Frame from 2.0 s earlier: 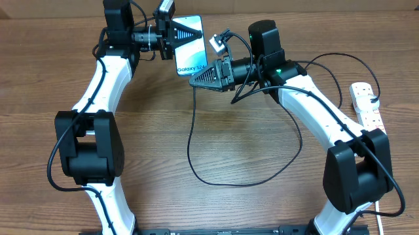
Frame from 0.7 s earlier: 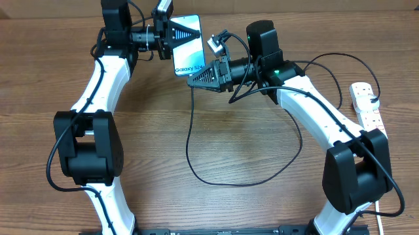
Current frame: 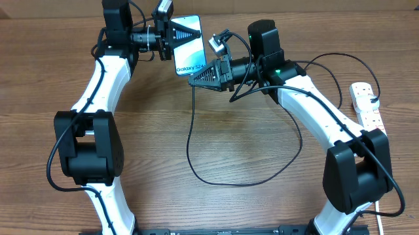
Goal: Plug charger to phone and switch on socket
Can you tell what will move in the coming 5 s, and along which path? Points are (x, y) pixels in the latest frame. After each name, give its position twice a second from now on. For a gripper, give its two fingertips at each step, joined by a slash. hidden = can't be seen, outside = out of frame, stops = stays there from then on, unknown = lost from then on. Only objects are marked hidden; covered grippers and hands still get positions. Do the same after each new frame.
robot's left gripper: (199, 38)/(199, 38) (200, 37)/(200, 37) (211, 44)/(211, 44) (201, 41)/(201, 41) (198, 40)/(198, 40) stops
robot's right gripper: (191, 81)/(191, 81) (192, 80)/(192, 80) (195, 64)/(201, 71) (200, 62)/(209, 71) (212, 71)/(221, 76) (206, 86)/(215, 93) (195, 88)/(200, 94) (198, 88)/(200, 93) (201, 89)/(204, 94) (217, 96)/(222, 96) (199, 87)/(202, 87)

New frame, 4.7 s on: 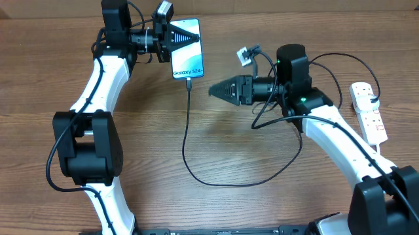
Galaxy smartphone with blue screen: (187, 49) (187, 49) (188, 48) (189, 49) (192, 50) (192, 49) (194, 49) (197, 49) (199, 49) (199, 50) (203, 53)
black charger cable plug: (189, 84) (189, 84) (189, 85) (190, 85) (192, 86) (192, 86) (195, 86) (198, 86) (200, 86) (200, 86) (203, 89)
robot's left gripper: (197, 40)/(197, 40) (199, 41)/(199, 41) (199, 41)/(199, 41) (200, 40)/(200, 40) (203, 41)/(203, 41) (203, 41)/(203, 41) (206, 41)/(206, 41) (210, 41)/(210, 41) (210, 41)/(210, 41) (210, 42)/(210, 42) (214, 45)/(214, 45)
robot's right gripper: (209, 89)/(213, 87) (194, 88)/(198, 88) (193, 84)/(196, 84) (188, 89)/(192, 89) (188, 90)/(189, 90) (189, 89)/(189, 89) (192, 88)/(192, 88) (197, 87)/(197, 87) (197, 87)/(197, 87) (197, 87)/(197, 87) (197, 77)/(205, 81)

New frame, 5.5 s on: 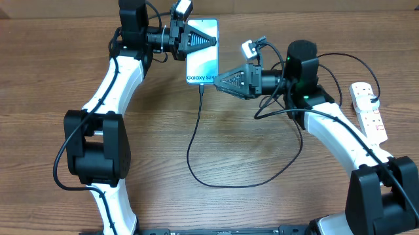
Galaxy smartphone with blue screen: (202, 52) (202, 53) (207, 55) (207, 54) (205, 53) (205, 55) (204, 58) (199, 68) (188, 87) (177, 99) (183, 102)
black charger cable plug: (202, 89) (202, 90) (206, 91) (205, 91) (204, 90) (203, 93) (203, 96) (200, 104) (191, 118) (179, 126) (182, 130)
robot's left gripper: (214, 43)/(214, 43) (214, 45)/(214, 45) (219, 46)/(219, 46) (218, 46)/(218, 46) (218, 46)/(218, 46) (215, 45)/(215, 45) (215, 45)/(215, 45) (213, 55)/(213, 55) (192, 83)/(192, 83) (181, 92)/(181, 92) (187, 97)/(187, 97)
robot's right gripper: (215, 82)/(217, 86) (207, 97)/(210, 98) (203, 93)/(205, 94) (203, 92)/(203, 92) (201, 84)/(206, 87) (218, 82)/(228, 89) (236, 89)/(249, 97) (239, 92)/(256, 101) (245, 100)/(266, 111) (254, 99)/(278, 109) (255, 99)/(279, 109)

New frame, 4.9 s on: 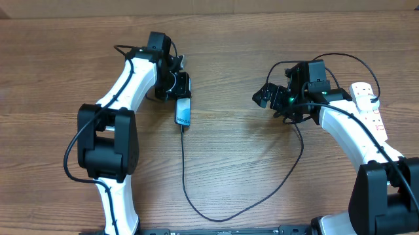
Galaxy smartphone with blue screen: (183, 102) (184, 105) (185, 107) (185, 107) (185, 107) (189, 109) (189, 110) stops
black charger cable plug: (182, 129) (184, 132) (185, 134) (185, 133) (185, 133) (189, 134) (189, 136) stops
robot's left gripper: (187, 95)/(187, 95) (187, 99)/(188, 99) (186, 101)/(189, 100) (183, 101)/(190, 100) (188, 101)/(188, 101) (193, 101)/(193, 101) (193, 104)/(193, 104) (192, 104)/(192, 104) (191, 104)/(191, 104) (190, 105)/(190, 105) (187, 105)/(187, 105)
robot's right gripper: (255, 99)/(279, 109) (255, 99)/(279, 109) (255, 99)/(279, 109) (255, 99)/(279, 109) (255, 99)/(279, 109) (242, 97)/(252, 100) (212, 102)/(212, 102) (209, 108)/(209, 108) (207, 112)/(207, 112) (198, 111)/(198, 111) (191, 113)/(191, 113)

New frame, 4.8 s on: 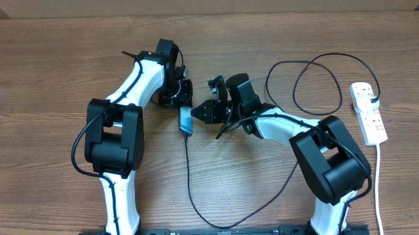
Galaxy smartphone with blue screen: (185, 111) (186, 112) (190, 114) (193, 114) stops
black charger cable plug: (185, 136) (186, 138) (189, 138) (192, 140) stops
robot's left gripper: (188, 105)/(189, 105) (190, 106)/(190, 106) (192, 107)/(195, 107) (194, 108)/(197, 108) (192, 109)/(199, 108) (191, 109)/(198, 108) (189, 109)/(196, 108) (183, 109)/(192, 108) (182, 110)/(188, 109) (164, 102)/(175, 100) (136, 104)/(154, 97)
robot's right gripper: (193, 113)/(193, 113) (189, 114)/(189, 114) (189, 114)/(189, 114) (186, 116)/(186, 116) (187, 116)/(190, 115) (217, 102)/(224, 103) (235, 114)/(244, 117) (237, 115)/(248, 118) (236, 115)/(254, 120) (241, 112)/(258, 118) (269, 106)/(299, 115)

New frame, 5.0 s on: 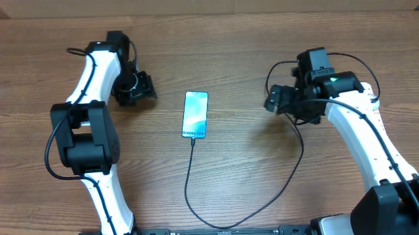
robot's left gripper: (136, 104)/(154, 97) (124, 108)/(150, 95) (124, 104)/(150, 92) stops
robot's right gripper: (269, 106)/(299, 115) (308, 102)/(336, 122) (355, 118)/(379, 145) (391, 125)/(411, 155) (413, 104)/outside (401, 109)/outside (394, 110)/(416, 134) (384, 112)/(405, 135) (380, 112)/(401, 133) (378, 111)/(398, 133) (377, 113)/(396, 132)

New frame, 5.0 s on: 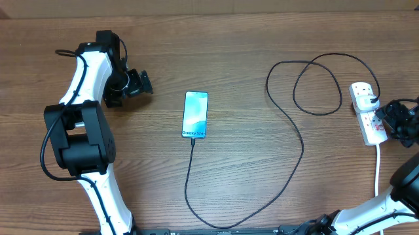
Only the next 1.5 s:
robot's right gripper: (377, 113)/(396, 132) (373, 114)/(392, 133) (388, 109)/(408, 130) (383, 108)/(403, 128)

